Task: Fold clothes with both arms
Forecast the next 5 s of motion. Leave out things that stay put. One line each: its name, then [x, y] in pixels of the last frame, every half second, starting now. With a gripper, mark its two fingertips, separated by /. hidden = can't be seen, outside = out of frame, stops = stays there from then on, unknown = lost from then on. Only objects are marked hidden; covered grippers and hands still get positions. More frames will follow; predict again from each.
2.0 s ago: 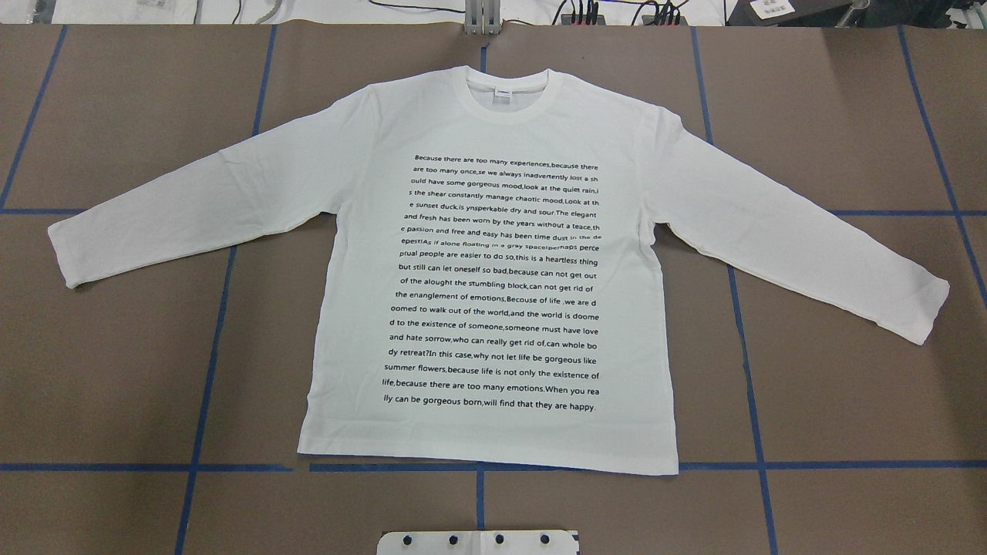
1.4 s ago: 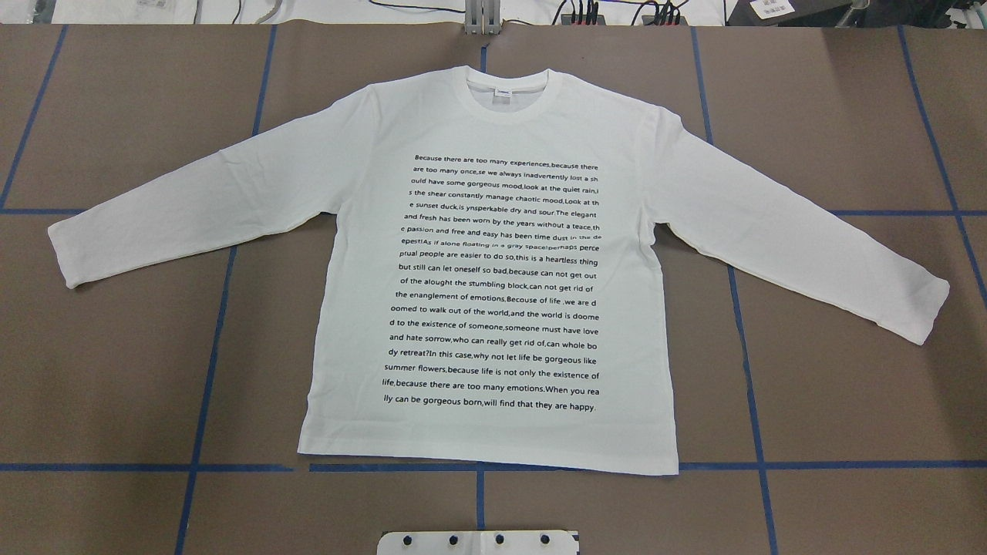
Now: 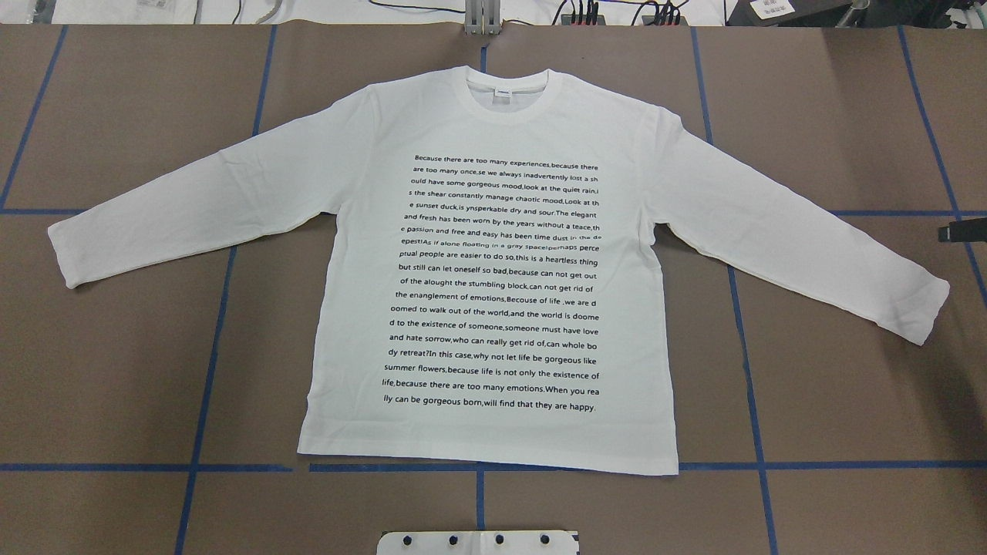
white long-sleeved printed shirt: [495, 262] [495, 262] [495, 262] [495, 262] [494, 262] [491, 261] [482, 259] [467, 259] [460, 260] [456, 263] [453, 264]
robot's right gripper: [943, 234]/outside [900, 280]/[949, 282] [914, 305]/[955, 306] [911, 309]/[945, 309] [921, 308]/[927, 308] [905, 277]/[907, 277] [814, 163]/[816, 163] [666, 86]/[668, 86] [519, 67]/[521, 67] [442, 108]/[444, 108] [405, 123]/[407, 123]

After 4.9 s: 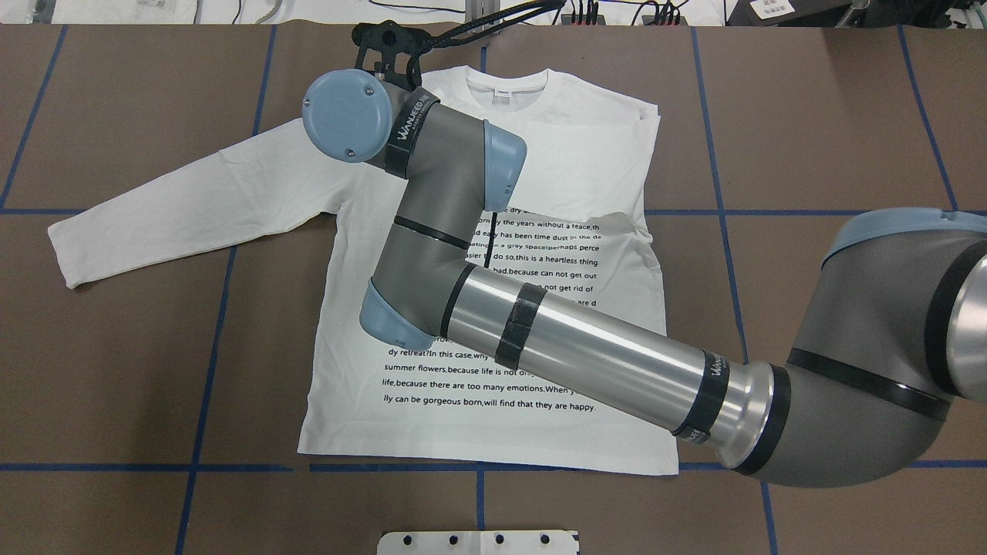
robot's left gripper: outside outside outside outside outside outside/[45, 205] [20, 235]/[67, 255] [50, 254]/[86, 271] [58, 261]/[90, 278] [69, 265]/[82, 272] [78, 267]/[78, 267]
robot's right gripper: [412, 121]/[413, 121] [367, 133]/[369, 133] [334, 143]/[365, 145] [377, 123]/[436, 129] [526, 98]/[587, 101] [719, 115]/[781, 105] [773, 132]/[835, 119] stops

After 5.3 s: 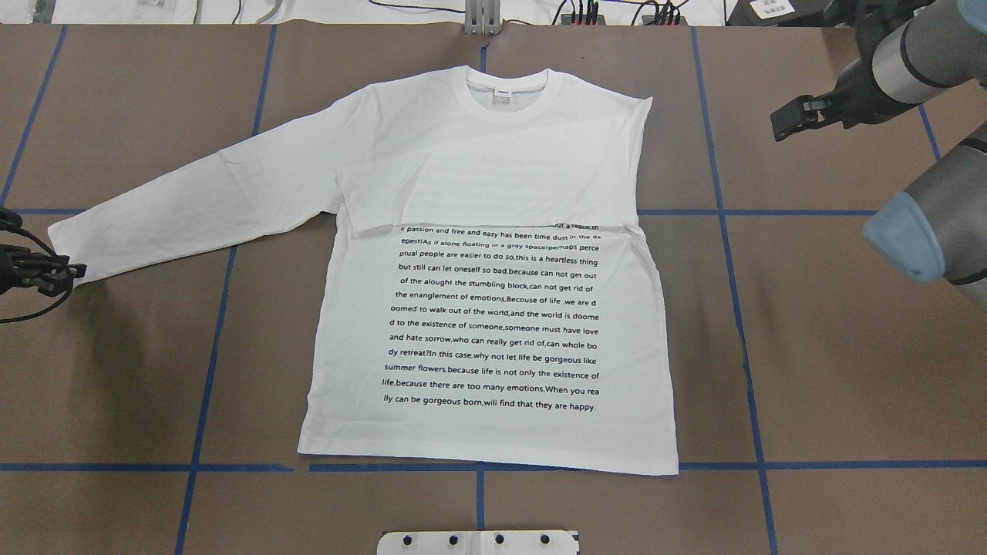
white long-sleeved printed shirt: [452, 264] [452, 264] [452, 264] [452, 264] [453, 264] [456, 264] [460, 264] [468, 264] [481, 267] [494, 270] [495, 274]
robot's left gripper: [74, 265]/[80, 268] [66, 263]/[85, 272] [60, 265]/[82, 277] [60, 268]/[84, 280] [62, 269]/[84, 281] [79, 270]/[79, 270] [106, 243]/[107, 243] [181, 167]/[181, 167] [291, 83]/[291, 83] [430, 64]/[430, 64] [536, 168]/[537, 168]

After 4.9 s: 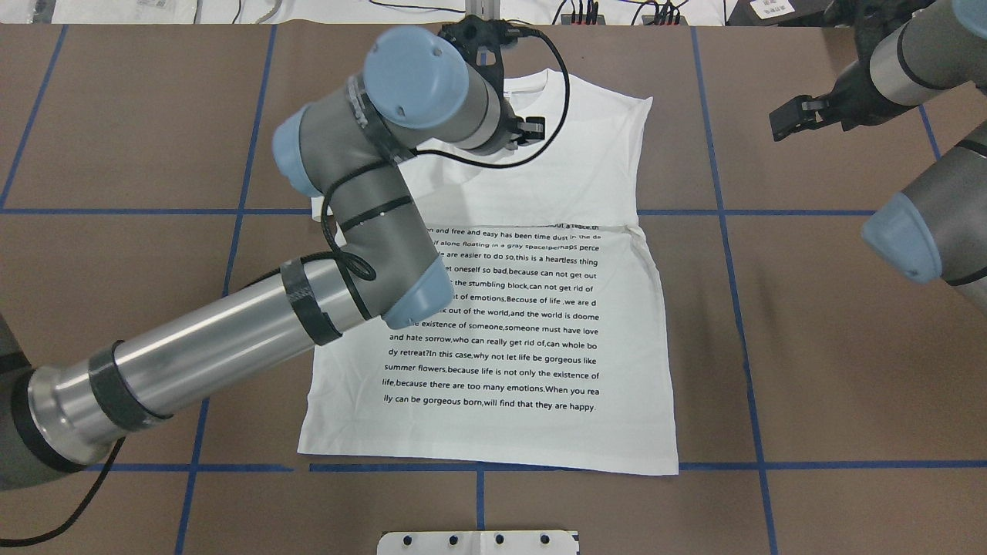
robot's left gripper: [517, 144]/[517, 144] [598, 218]/[598, 218] [620, 227]/[639, 229] [509, 182]/[562, 198] [316, 103]/[357, 135] [242, 84]/[278, 122] [238, 84]/[275, 122] [239, 85]/[276, 122] [242, 85]/[279, 121] stops
robot's right gripper: [776, 135]/[839, 125] [776, 134]/[840, 125] [773, 135]/[836, 125] [711, 136]/[773, 127] [588, 150]/[648, 142] [522, 204]/[577, 188] [514, 237]/[558, 217] [520, 253]/[556, 233] [526, 258]/[554, 240] [544, 236]/[545, 235] [605, 190]/[606, 189]

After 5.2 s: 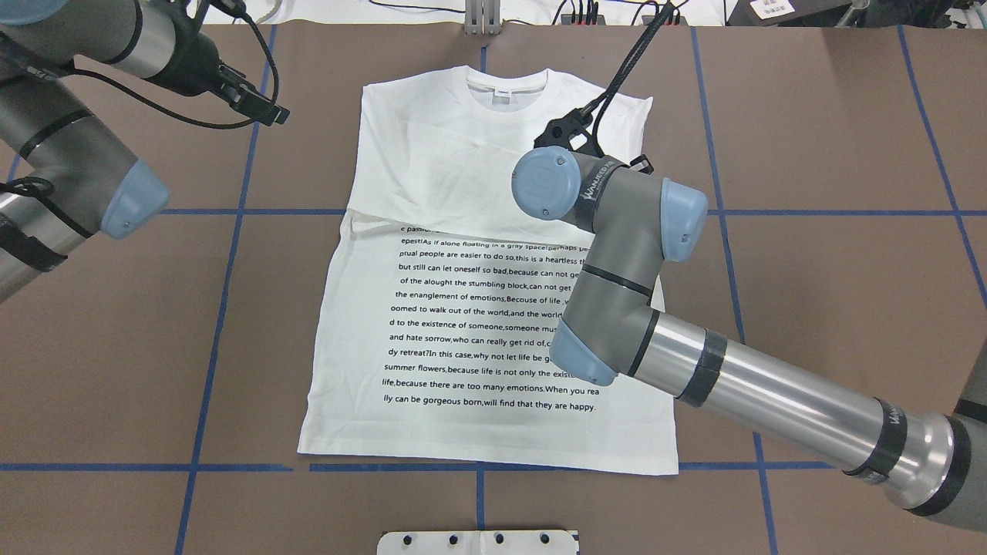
robot's left gripper: [244, 83]/[284, 117] [245, 82]/[286, 116] [233, 94]/[275, 126] [227, 199]/[277, 220] [275, 328]/[330, 334] [287, 396]/[344, 399] [288, 426]/[343, 432] [301, 433]/[336, 437] [307, 434]/[330, 437] [324, 432]/[326, 433] [330, 420]/[331, 420]
robot's right gripper: [624, 190]/[626, 189] [624, 198]/[654, 180] [617, 198]/[672, 176] [660, 266]/[722, 263] [658, 366]/[720, 371] [652, 388]/[714, 393] [652, 389]/[714, 394] [651, 388]/[713, 394] [652, 389]/[714, 394] [652, 391]/[714, 397] [642, 416]/[702, 428]

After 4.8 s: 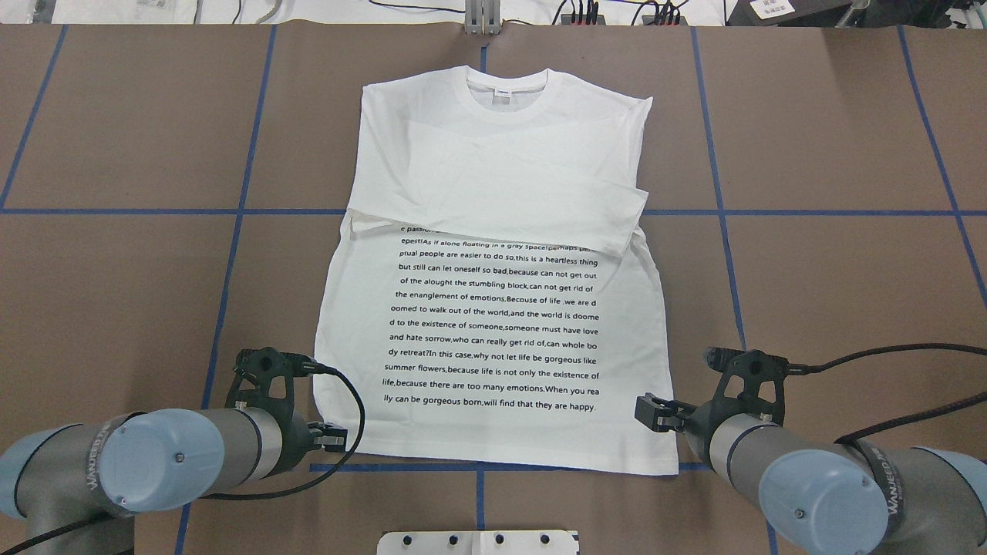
white long-sleeved printed shirt: [497, 277] [498, 277] [498, 276] [498, 276] [498, 276] [507, 292] [529, 330] [522, 286] [526, 253] [528, 239] [524, 237]
robot's left gripper: [329, 428]/[330, 428] [331, 411]/[332, 411] [331, 405]/[333, 405] [331, 403]/[333, 403] [331, 403]/[333, 403] [333, 403]/[334, 404] [317, 439]/[319, 439] [320, 354]/[322, 355] [326, 247]/[328, 248] [341, 207]/[342, 207] [356, 162]/[357, 162]
robot's right gripper: [648, 401]/[709, 409] [645, 435]/[700, 448] [657, 450]/[693, 458] [656, 457]/[689, 464] [662, 463]/[672, 465] [675, 457]/[677, 458] [765, 480]/[767, 481] [733, 377]/[735, 377] [745, 219]/[747, 219] [726, 166]/[727, 166] [682, 150]/[683, 150]

